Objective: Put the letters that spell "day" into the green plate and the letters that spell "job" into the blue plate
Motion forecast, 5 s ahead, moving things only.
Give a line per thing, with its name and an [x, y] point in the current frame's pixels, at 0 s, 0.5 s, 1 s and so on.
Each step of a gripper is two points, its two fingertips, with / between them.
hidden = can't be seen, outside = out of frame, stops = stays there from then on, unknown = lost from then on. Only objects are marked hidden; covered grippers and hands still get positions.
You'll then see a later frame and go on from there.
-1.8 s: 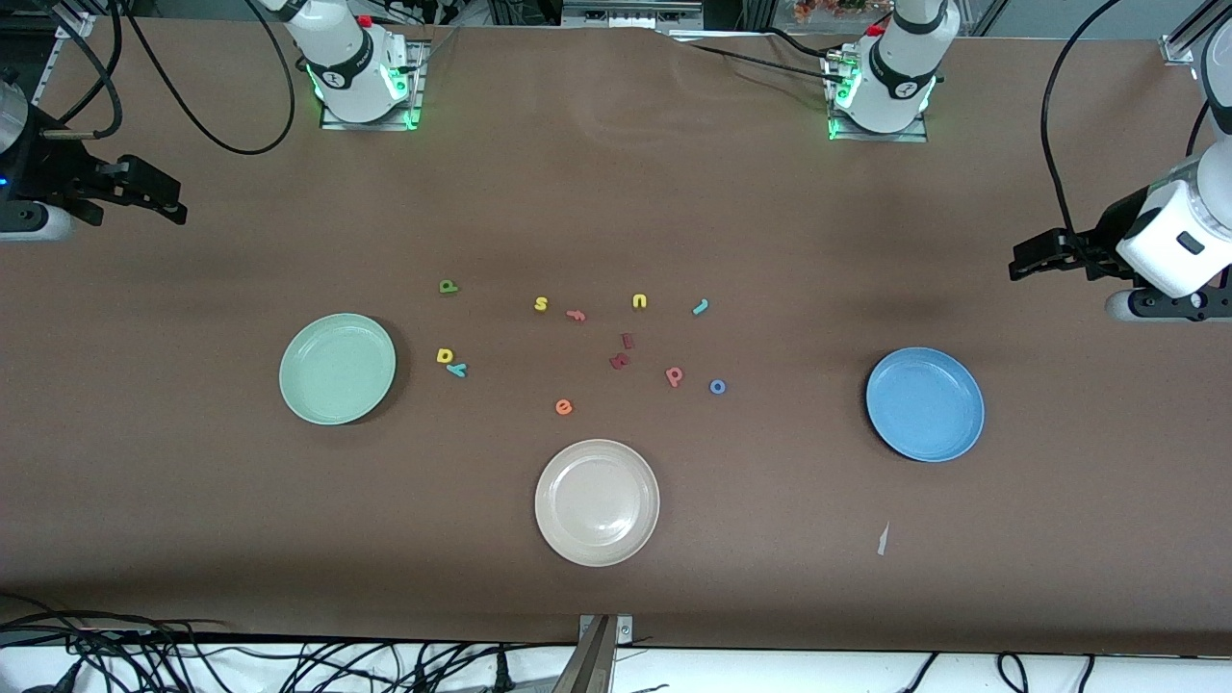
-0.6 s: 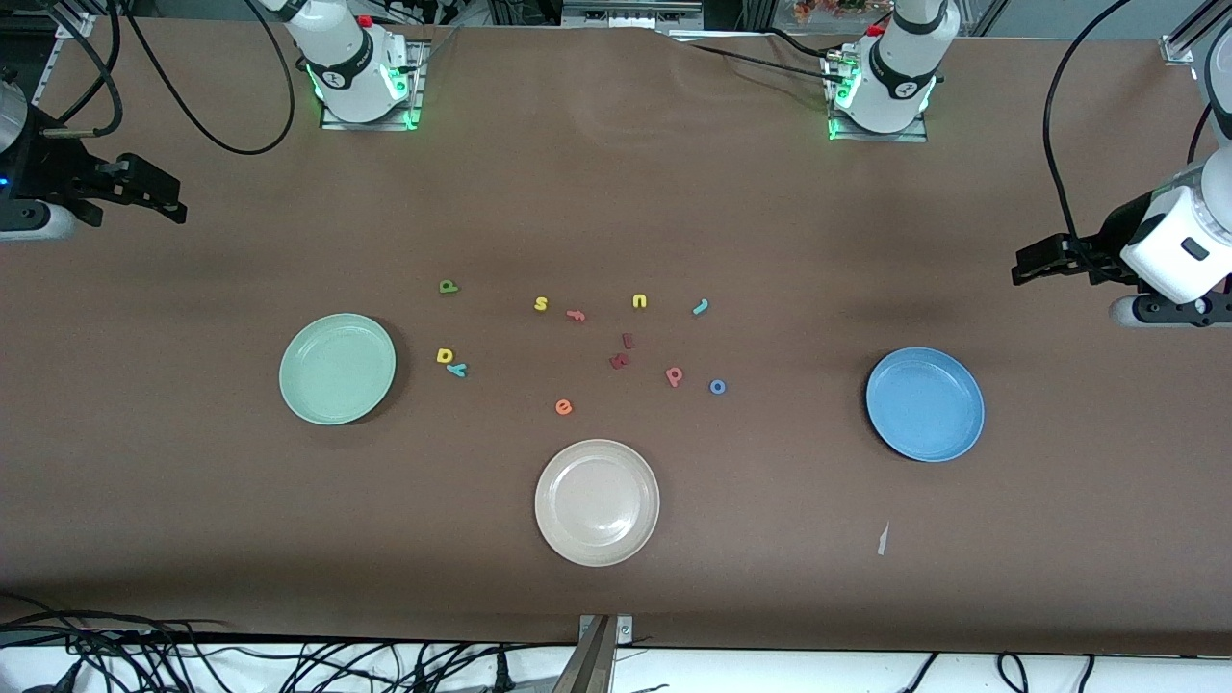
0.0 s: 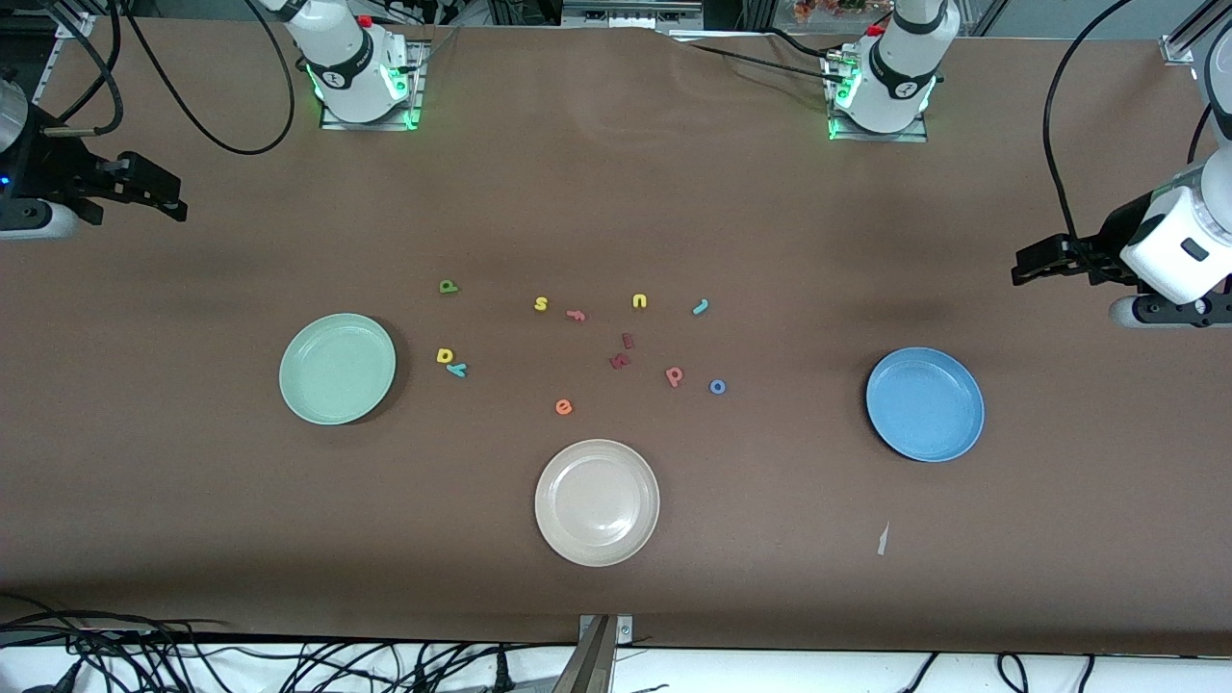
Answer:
robot's left gripper: [1014, 278]/[1086, 277] [1014, 278]/[1086, 277] [1014, 278]/[1085, 277] [1009, 273]/[1079, 273] [1008, 273]/[1079, 273] [1008, 276]/[1079, 276] [1010, 278]/[1081, 278] [1010, 279]/[1081, 278] [1010, 279]/[1081, 278] [993, 269]/[1062, 280] [878, 271]/[940, 296]

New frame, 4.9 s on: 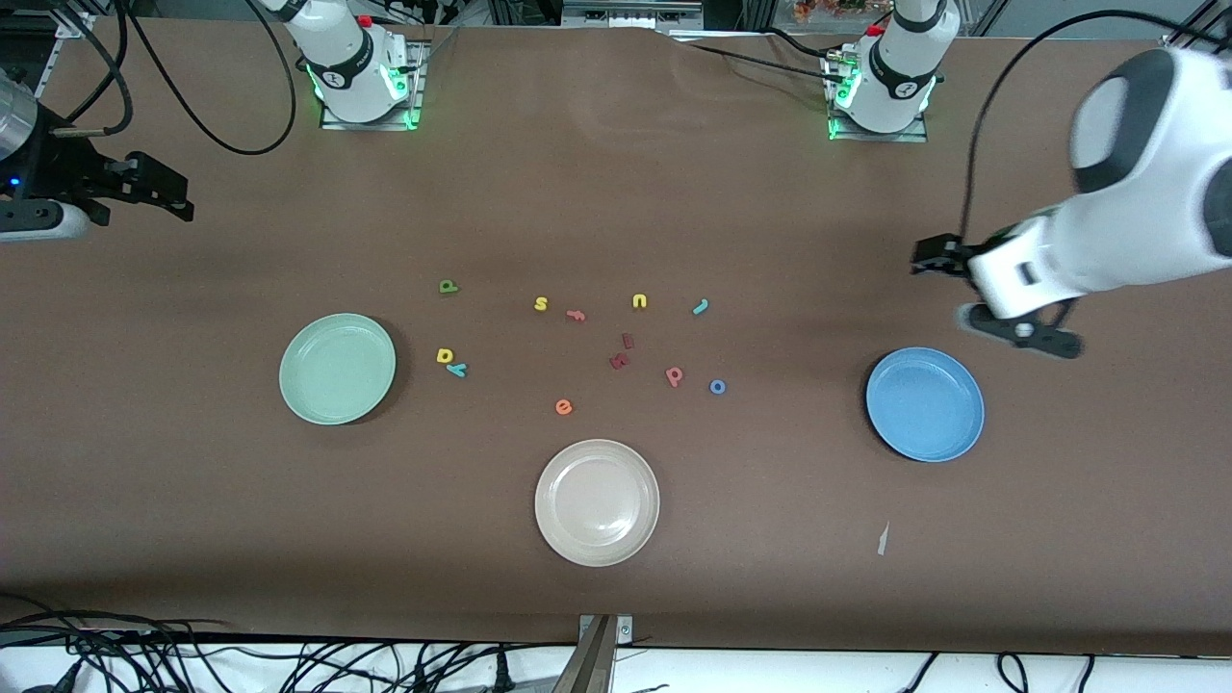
robot's left gripper: [910, 269]/[973, 291] [752, 288]/[803, 323] [700, 295]/[741, 331] [686, 286]/[722, 320] [690, 282]/[724, 315] [682, 276]/[714, 303] [686, 285]/[715, 308] [693, 298]/[703, 306] [700, 307]/[706, 312] [764, 334]/[772, 339] [859, 349]/[867, 354]
robot's right gripper: [113, 219]/[190, 214] [186, 239]/[260, 230] [252, 271]/[321, 269] [306, 288]/[372, 292] [345, 300]/[401, 305] [377, 292]/[428, 298] [410, 298]/[459, 301] [414, 292]/[462, 291] [417, 287]/[465, 286] [423, 290]/[469, 288] [427, 291]/[468, 290]

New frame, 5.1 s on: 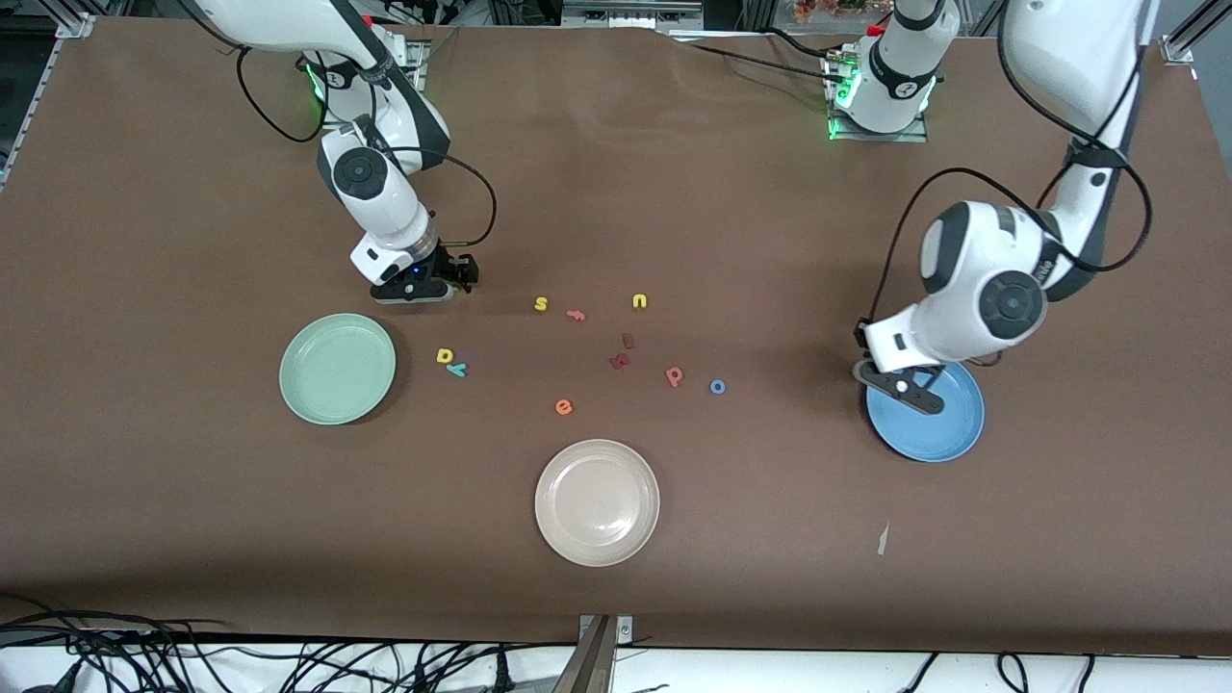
robot's left gripper: [868, 352]/[876, 356] [901, 383]/[913, 390] [850, 394]/[897, 414] [749, 384]/[800, 391] [710, 393]/[760, 392] [697, 394]/[744, 392] [692, 387]/[733, 387] [705, 390]/[732, 391] [707, 387]/[733, 388] [713, 387]/[730, 387] [729, 387]/[744, 388]
robot's right gripper: [428, 291]/[468, 290] [433, 292]/[465, 291] [440, 293]/[460, 293] [436, 294]/[455, 293] [364, 321]/[385, 317] [314, 343]/[347, 336] [339, 342]/[379, 336] [401, 356]/[441, 355] [424, 358]/[462, 359] stops

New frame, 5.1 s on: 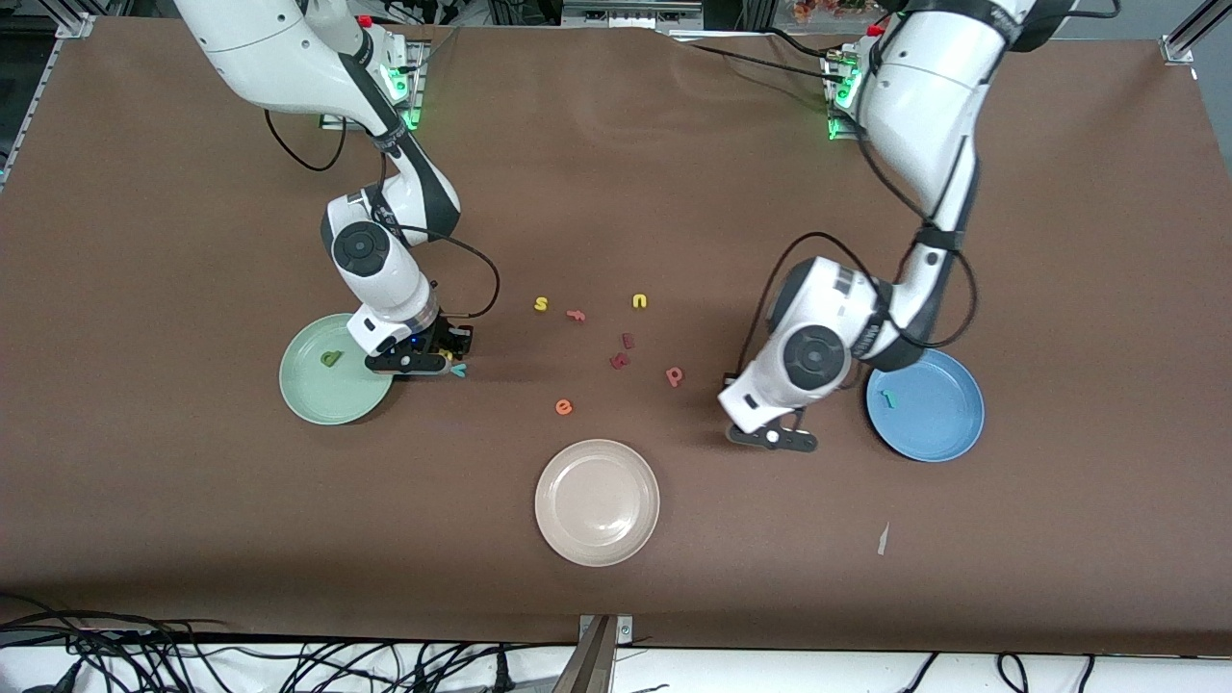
yellow letter a: [445, 356] hidden hidden hidden hidden hidden [343, 362] [343, 362] [343, 362] hidden hidden
robot's left gripper: [752, 392]/[768, 395] [874, 413]/[889, 420] [899, 410]/[926, 427] [824, 400]/[874, 419] [720, 394]/[772, 392] [659, 381]/[706, 367] [660, 380]/[706, 365] [664, 379]/[702, 367] [665, 376]/[692, 368] [671, 375]/[686, 370] [722, 388]/[738, 388]
robot's right gripper: [435, 356]/[458, 357] [440, 357]/[454, 357] [384, 351]/[400, 349] [324, 356]/[351, 352] [336, 354]/[374, 351] [405, 366]/[442, 367] [435, 373]/[471, 376] [438, 371]/[472, 374] [442, 372]/[468, 375] [445, 373]/[464, 375] [426, 368]/[446, 369]

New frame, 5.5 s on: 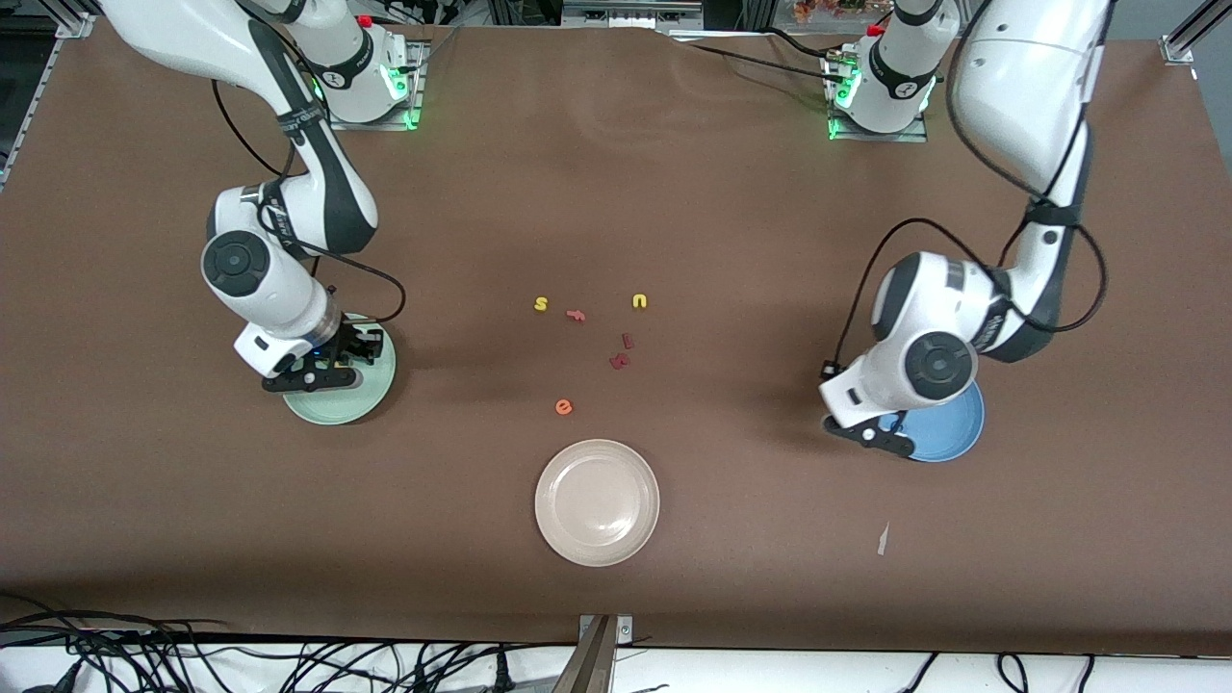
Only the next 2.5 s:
robot's left gripper: [841, 383]/[858, 388] [901, 371]/[919, 377] [929, 385]/[977, 394] [984, 393]/[1046, 399] [1010, 357]/[1076, 359] [1033, 278]/[1108, 275]
robot's right gripper: [348, 363]/[370, 361] [320, 356]/[371, 352] [282, 345]/[341, 344] [214, 280]/[283, 281] [153, 266]/[227, 266] [149, 265]/[224, 264]

